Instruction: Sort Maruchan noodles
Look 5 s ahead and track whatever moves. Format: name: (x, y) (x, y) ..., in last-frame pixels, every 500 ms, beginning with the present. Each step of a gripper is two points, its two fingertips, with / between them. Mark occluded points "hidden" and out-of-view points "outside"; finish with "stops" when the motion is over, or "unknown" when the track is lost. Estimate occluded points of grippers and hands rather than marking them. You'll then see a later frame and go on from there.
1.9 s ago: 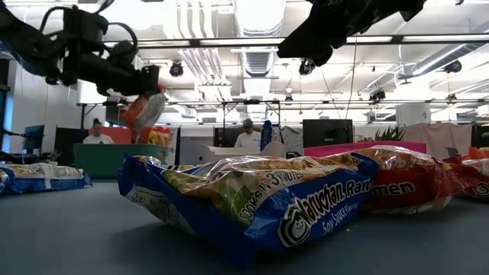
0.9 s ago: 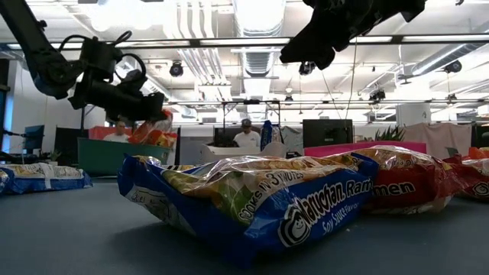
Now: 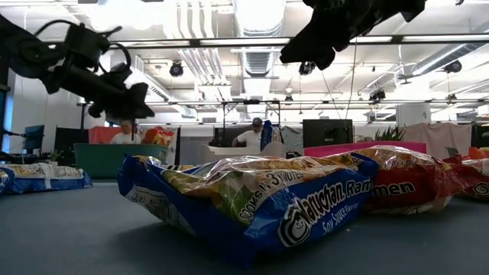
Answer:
robot's left gripper: (146, 117)/(152, 116) (134, 120)/(142, 118) (140, 112)/(147, 110) (122, 119)/(130, 120) (126, 139)/(133, 140) (130, 149)/(139, 151) (132, 156)/(140, 157) (133, 160)/(133, 160) (140, 142)/(140, 142) (133, 160)/(141, 160) (137, 164)/(145, 165)

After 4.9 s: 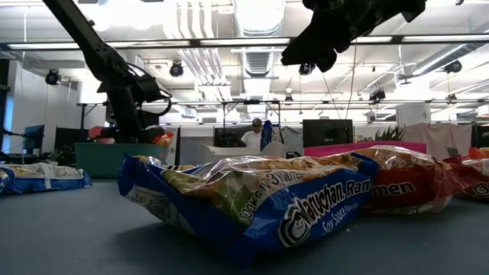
robot's left gripper: (136, 164)/(145, 165) (137, 163)/(137, 163) (143, 132)/(143, 132) (136, 153)/(141, 154) (137, 163)/(138, 163) (148, 135)/(148, 135) (170, 70)/(170, 70) (132, 57)/(132, 57) (12, 123)/(8, 122) (19, 151)/outside (36, 161)/outside
robot's right gripper: (280, 59)/(279, 64) (280, 60)/(280, 64) (280, 60)/(280, 64) (280, 60)/(280, 65) (280, 60)/(280, 65) (281, 61)/(280, 65) (274, 54)/(275, 61) (287, 96)/(289, 102) (284, 79)/(284, 85) stops

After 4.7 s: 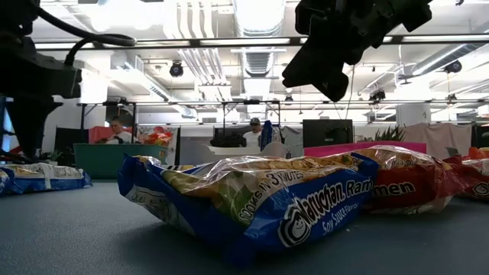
blue ramen packet: (44, 178) (50, 177) (47, 177) (47, 177) (93, 179) (127, 179) (134, 171) (139, 165) (138, 165) (141, 161) (177, 105)
robot's left gripper: (28, 154)/outside (50, 162)/(26, 173) (139, 151)/(139, 152) (41, 170)/(41, 170) (137, 132)/(137, 132) (105, 178)/(105, 178) (95, 189)/(95, 189) (94, 191)/(94, 191) (97, 189)/(97, 189) (97, 164)/(97, 164) (133, 88)/(133, 88)
robot's right gripper: (281, 80)/(281, 85) (281, 80)/(281, 85) (278, 79)/(278, 83) (274, 77)/(275, 81) (268, 66)/(269, 71) (232, 96)/(235, 101) (191, 132)/(203, 141) (163, 139)/(184, 155) (153, 141)/(163, 149) (156, 134)/(164, 142) (180, 88)/(185, 94)

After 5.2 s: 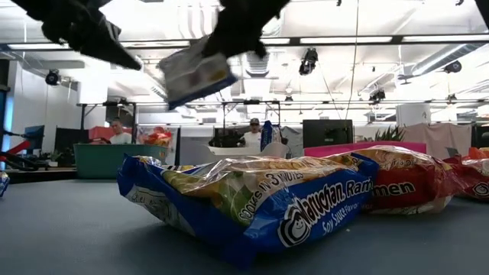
blue ramen packet: (197, 73) (227, 73) (235, 108) (244, 125) (253, 135) (255, 139) (258, 144) (259, 144) (258, 145) (253, 147) hidden
robot's left gripper: (140, 67)/(140, 67) (147, 55)/(147, 55) (138, 38)/(138, 38) (137, 41)/(137, 41) (137, 42)/(137, 42) (137, 42)/(137, 42) (137, 44)/(137, 44) (137, 43)/(137, 43) (137, 43)/(137, 43) (171, 37)/(171, 37) (186, 65)/(186, 65)
robot's right gripper: (206, 58)/(210, 62) (237, 63)/(236, 62) (244, 99)/(238, 95) (256, 109)/(249, 107) (260, 129)/(253, 128) (263, 134)/(255, 132) (264, 132)/(256, 131) (267, 133)/(253, 130) (270, 104)/(256, 100) (262, 58)/(263, 57) (267, 56)/(267, 56)

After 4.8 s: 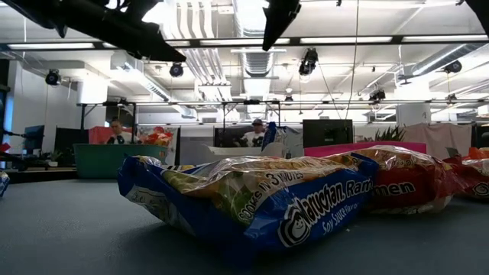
blue ramen packet: (249, 202) (249, 202) (249, 202) (249, 202) (249, 202) (249, 202) (242, 203) (205, 204) (169, 205) stops
red ramen packet: (393, 180) (393, 180) (393, 180) (393, 180) (393, 180) (393, 180) (390, 180) (371, 180) (351, 180) (351, 180) (345, 180)
dark red roast beef ramen packet: (480, 180) (480, 180) (480, 180) (480, 180) (480, 180) (480, 180) (477, 180) (463, 180) (449, 180) (449, 180) (439, 176)
robot's left gripper: (185, 60)/(185, 60) (186, 72)/(186, 72) (189, 69)/(189, 69) (198, 88)/(198, 88) (214, 77)/(214, 77) (272, 41)/(272, 41) (318, 63)/(318, 63) (315, 70)/(315, 70) (332, 88)/(332, 88) (392, 155)/(392, 155) (378, 176)/(378, 176)
robot's right gripper: (264, 53)/(264, 53) (274, 64)/(274, 64) (296, 96)/(296, 95) (351, 99)/(351, 99) (479, 105)/(484, 110) outside outside (484, 141)/outside (485, 162)/outside (472, 155)/outside (444, 152)/(466, 184)

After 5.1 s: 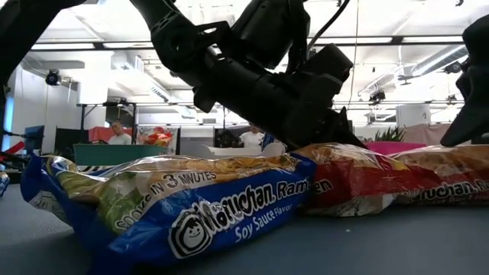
blue ramen packet: (168, 205) (164, 205) (154, 206) (151, 206) (151, 206) (151, 206) (148, 206) stops
red ramen packet: (343, 180) (339, 180) (329, 178) (325, 177) stops
dark red roast beef ramen packet: (436, 176) (432, 173) (431, 178) (431, 180) (429, 176) (427, 171) (412, 142) (367, 83) (343, 60) (352, 81) (375, 111)
robot's left gripper: (377, 178)/(377, 178) (371, 186)/(371, 186) (353, 207)/(353, 207) (349, 210)/(349, 210) (350, 209)/(350, 209) (351, 207)/(351, 207) (314, 148)/(314, 148) (248, 55)/(248, 55) (203, 24)/(203, 24) (201, 19)/(201, 19) (198, 31)/(198, 31)
robot's right gripper: (440, 148)/(459, 179) (435, 144)/(450, 172) (474, 157)/outside (439, 159)/(469, 201) (421, 152)/(439, 184) (422, 156)/(432, 176) (411, 126)/(416, 142) (365, 56)/(369, 71) (341, 49)/(345, 55) (356, 67)/(350, 69) (388, 97)/(375, 99)

